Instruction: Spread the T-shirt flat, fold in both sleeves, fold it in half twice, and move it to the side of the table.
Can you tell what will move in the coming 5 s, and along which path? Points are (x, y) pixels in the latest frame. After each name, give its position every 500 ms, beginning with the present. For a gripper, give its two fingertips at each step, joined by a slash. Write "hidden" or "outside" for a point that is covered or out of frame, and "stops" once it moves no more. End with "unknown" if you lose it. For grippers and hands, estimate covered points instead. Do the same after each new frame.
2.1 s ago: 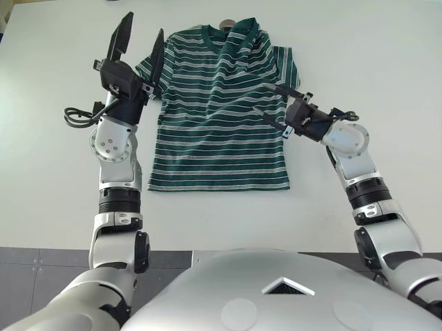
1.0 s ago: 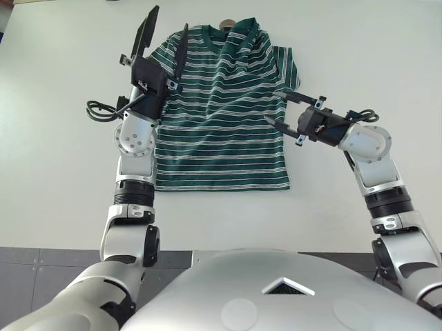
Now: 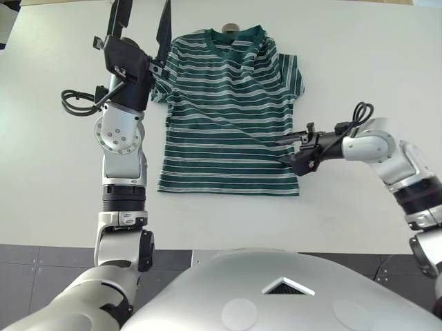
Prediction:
green striped T-shirt: (229, 113) (261, 155) (262, 153) (262, 153) (263, 153) (265, 151) (279, 145) (289, 140) stops
left gripper: (129, 0)/(169, 0) (115, 0)/(160, 0) (109, 0)/(150, 1) (109, 2)/(145, 10) (113, 9)/(145, 25) (110, 7)/(143, 23) (152, 45)/(175, 54) (192, 79)/(206, 82) (205, 88)/(212, 88) (212, 82)/(214, 82) (224, 66)/(227, 65)
right gripper: (275, 142)/(277, 159) (305, 190)/(312, 209) (334, 98)/(331, 121) (344, 69)/(335, 90) (345, 60)/(336, 82) (335, 76)/(330, 98) (352, 34)/(343, 43) (367, 0)/(355, 0) (366, 0)/(353, 0) (359, 0)/(346, 0) (350, 0)/(338, 0)

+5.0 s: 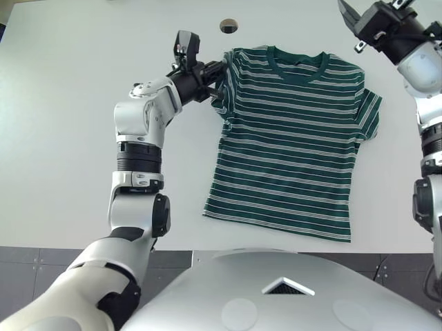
left gripper: (224, 66)/(227, 65) (256, 94)/(258, 93) (262, 57)/(280, 61) (229, 37)/(249, 42) (226, 42)/(246, 46) (227, 40)/(247, 43) (227, 40)/(248, 44) (228, 41)/(248, 44) (227, 39)/(247, 41) (197, 115)/(203, 131) (195, 174)/(188, 194)
right gripper: (350, 0)/(338, 0) (354, 0)/(343, 3) (382, 94)/(369, 101) (373, 103)/(363, 105) (369, 102)/(367, 103) (385, 90)/(382, 93) (357, 92)/(354, 95) (329, 93)/(327, 96) (311, 88)/(303, 96) (352, 149)/(344, 173) (367, 194)/(369, 222)

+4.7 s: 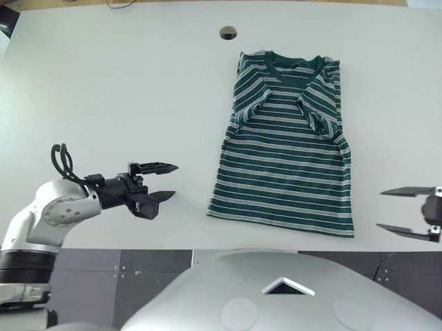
green striped T-shirt: (285, 146) (285, 146) (285, 146) (285, 146) (285, 147) (281, 155) (279, 146) (283, 123) (281, 119) (278, 119) (273, 125)
left gripper: (178, 168)/(175, 192) (206, 179)/(196, 196) (213, 189)/(207, 200) (221, 199)/(217, 204) (226, 203)/(223, 205) (215, 215)/(213, 218) (215, 168)/(214, 171) (230, 75)/(230, 78) (237, 57)/(235, 72) (243, 57)/(238, 87) (255, 105)/(248, 114)
right gripper: (381, 193)/(376, 224) (358, 195)/(365, 220) (347, 206)/(352, 222) (336, 216)/(339, 223) (331, 226)/(333, 230) (341, 223)/(342, 228) (347, 174)/(347, 179) (347, 98)/(346, 102) (342, 58)/(336, 70) (335, 27)/(323, 50) (265, 151)/(271, 168)

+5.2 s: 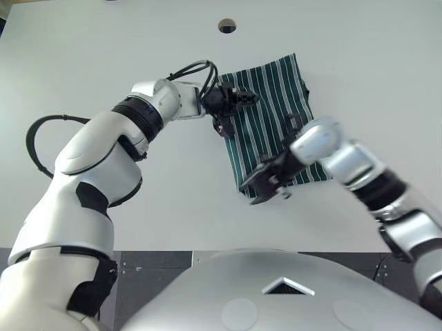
green striped T-shirt: (271, 128) (268, 126) (268, 127) (267, 127) (266, 127) (264, 125) (257, 174) (247, 150) (243, 141) (241, 131) (245, 122)
left gripper: (258, 99)/(249, 102) (235, 27)/(228, 38) (204, 162)/(201, 185) (225, 163)/(221, 181) (247, 164)/(240, 177) (248, 159)/(245, 162) (229, 205)/(227, 212) (209, 156)/(209, 163) (206, 119)/(206, 126) (168, 91)/(176, 95) (158, 67)/(169, 70)
right gripper: (240, 188)/(250, 203) (270, 123)/(275, 146) (360, 132)/(359, 159) (330, 138)/(331, 152) (299, 143)/(303, 146) (297, 147)/(300, 149) (302, 175)/(307, 185) (283, 132)/(285, 145) (263, 116)/(266, 123) (260, 53)/(252, 71) (252, 35)/(243, 62)

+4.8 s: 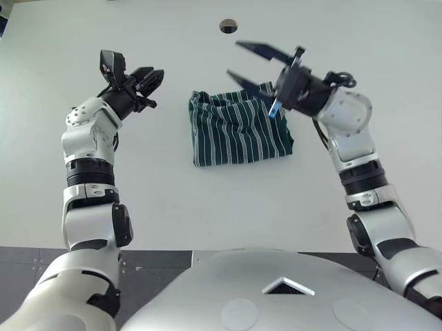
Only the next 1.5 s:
green striped T-shirt: (240, 127) (254, 116) (284, 107) (372, 105)
left gripper: (153, 68)/(164, 71) (166, 65)/(176, 69) (176, 58)/(187, 63) (177, 34)/(189, 39)
right gripper: (235, 42)/(227, 70) (277, 24)/(267, 50) (325, 24)/(317, 46) (403, 95)/(402, 104)

